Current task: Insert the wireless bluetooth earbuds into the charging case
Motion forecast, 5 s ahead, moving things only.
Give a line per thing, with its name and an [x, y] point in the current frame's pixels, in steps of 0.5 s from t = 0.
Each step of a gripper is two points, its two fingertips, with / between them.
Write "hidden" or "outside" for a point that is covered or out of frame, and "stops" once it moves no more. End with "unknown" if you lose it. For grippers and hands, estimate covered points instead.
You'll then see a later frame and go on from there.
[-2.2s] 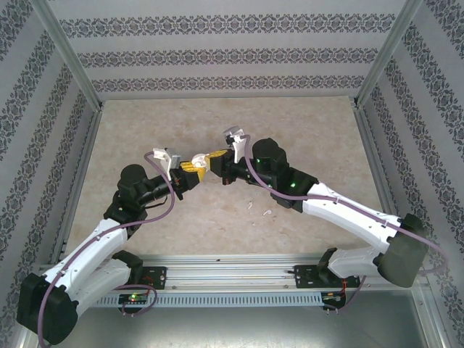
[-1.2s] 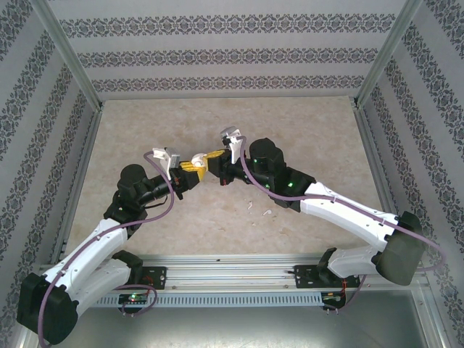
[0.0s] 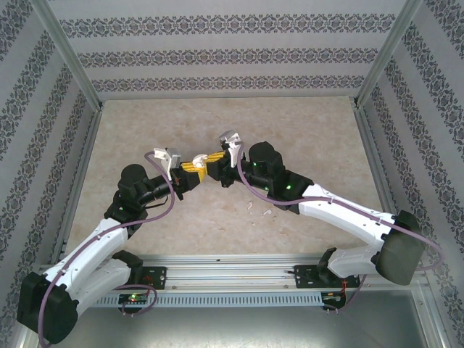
round white charging case: [201, 163] [201, 162] [202, 163] [210, 163] [214, 165] [217, 165] [218, 163] [218, 161] [216, 158] [215, 157] [210, 154]
robot's left gripper: [202, 167]/[204, 169] [202, 166]/[204, 168] [203, 166]/[205, 168] [211, 166]/[212, 169] [215, 165]/[215, 168] [216, 168]/[216, 170] [219, 165]/[219, 167] [220, 163]/[220, 165] [218, 158]/[219, 161] [217, 157]/[217, 159] [212, 154]/[213, 155]
robot's right gripper: [204, 162]/[207, 160] [204, 164]/[209, 159] [214, 152]/[223, 146] [216, 147]/[224, 149] [210, 152]/[214, 154] [224, 147]/[227, 146] [224, 157]/[228, 157] [220, 158]/[222, 158] [219, 154]/[221, 155] [218, 152]/[219, 152] [225, 145]/[232, 146]

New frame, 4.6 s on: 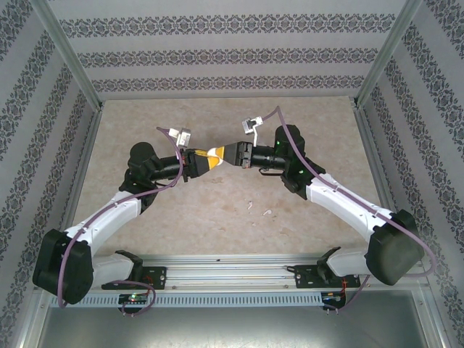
round white charging case: [215, 157] [209, 153] [197, 160] hidden hidden [189, 170] [189, 170] [189, 170] [189, 170] hidden hidden
rectangular white charging case: hidden hidden hidden hidden [261, 149] [261, 149] [261, 149] [260, 150] [260, 151] [251, 155] [233, 154]
robot's left gripper: [217, 157]/[217, 159] [209, 153]/[210, 154] [194, 161]/[197, 160] [191, 170]/[195, 169] [181, 168]/[191, 166] [179, 167]/[189, 166] [180, 165]/[188, 164] [180, 166]/[188, 165] [181, 170]/[189, 168] [194, 167]/[201, 168] [216, 156]/[225, 161]
robot's right gripper: [217, 151]/[220, 152] [233, 143]/[241, 146] [255, 158]/[269, 163] [256, 145]/[270, 145] [254, 145]/[270, 143] [254, 149]/[269, 147] [254, 149]/[270, 147] [253, 146]/[269, 143] [256, 151]/[264, 149] [246, 156]/[255, 158] [226, 150]/[234, 154]

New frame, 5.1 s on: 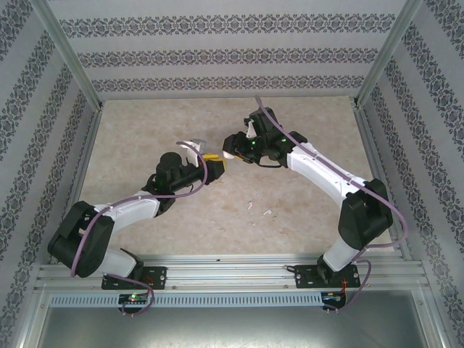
rectangular white charging case: [229, 154] [229, 153] [228, 153] [228, 151] [228, 148] [228, 145] [228, 144] [228, 143] [228, 144] [227, 148] [227, 150]
robot's left gripper: [218, 157]/[226, 161] [223, 156]/[228, 159] [225, 152]/[230, 154] [227, 151]/[229, 151] [227, 149]/[229, 150] [226, 145]/[227, 146] [227, 146]/[228, 147] [228, 145]/[228, 146] [228, 146]/[229, 148] [226, 147]/[229, 150] [226, 149]/[226, 150]
robot's right gripper: [225, 149]/[233, 153] [223, 148]/[230, 153] [223, 147]/[230, 152] [224, 146]/[231, 151] [227, 139]/[238, 147] [239, 130]/[246, 135] [230, 135]/[235, 138] [228, 137]/[230, 138] [228, 139]/[230, 140] [229, 143]/[230, 143] [228, 144]/[230, 144]

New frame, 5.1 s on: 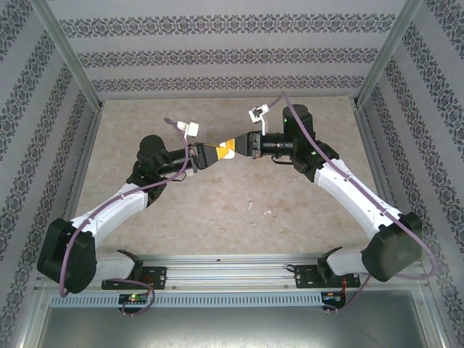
rectangular white charging case: [227, 150] [227, 151] [227, 151] [228, 151] [226, 152] [223, 152] [220, 156] [216, 164] [213, 170] [212, 173] [212, 174]
robot's left gripper: [225, 150]/[226, 150] [225, 151]/[227, 153] [226, 152]/[227, 154] [226, 156]/[227, 157] [224, 156]/[225, 157] [221, 158]/[222, 160] [217, 160]/[218, 162] [213, 169]/[215, 170] [210, 176]/[211, 177] stops
robot's right gripper: [228, 144]/[230, 144] [228, 145]/[230, 145] [229, 145]/[230, 145] [229, 145]/[230, 144] [228, 145]/[230, 145] [228, 141]/[233, 142] [239, 148]/[247, 151] [245, 194]/[255, 197] [244, 203]/[252, 205] [236, 197]/[245, 198] [248, 200]/[255, 202]

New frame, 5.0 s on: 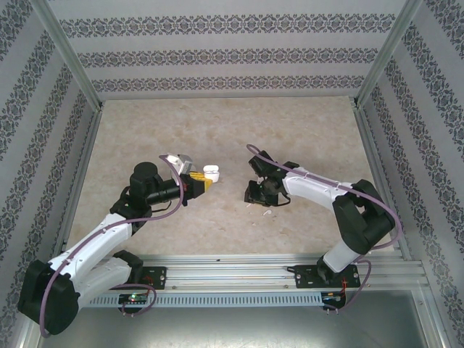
rectangular white charging case: [212, 174] [211, 174] [211, 174] [211, 174] [212, 175] [219, 173] stops
robot's left gripper: [208, 179]/[210, 180] [208, 179]/[209, 180] [208, 179]/[209, 180] [208, 179]/[209, 181] [209, 179]/[210, 181] [218, 177]/[219, 179] stops
robot's right gripper: [248, 201]/[255, 203] [247, 203]/[254, 205] [245, 200]/[250, 201] [246, 202]/[249, 202] [249, 184]/[252, 184] [241, 167]/[244, 166] [225, 165]/[227, 163] [220, 166]/[223, 164] stops

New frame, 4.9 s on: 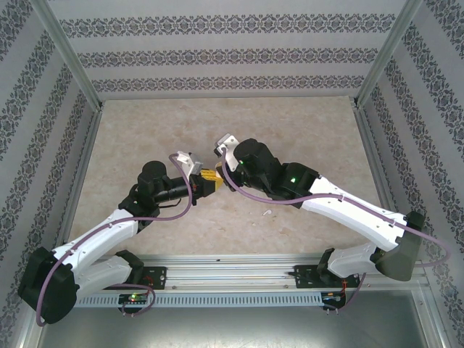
robot's right gripper: [220, 166]/[222, 164] [220, 168]/[222, 166] [220, 170]/[222, 168] [219, 171]/[222, 168] [218, 173]/[222, 170] [218, 175]/[224, 170] [215, 173]/[224, 167] [222, 162]/[229, 159] [222, 166]/[226, 165] [221, 170]/[225, 169] [257, 163]/[264, 164]

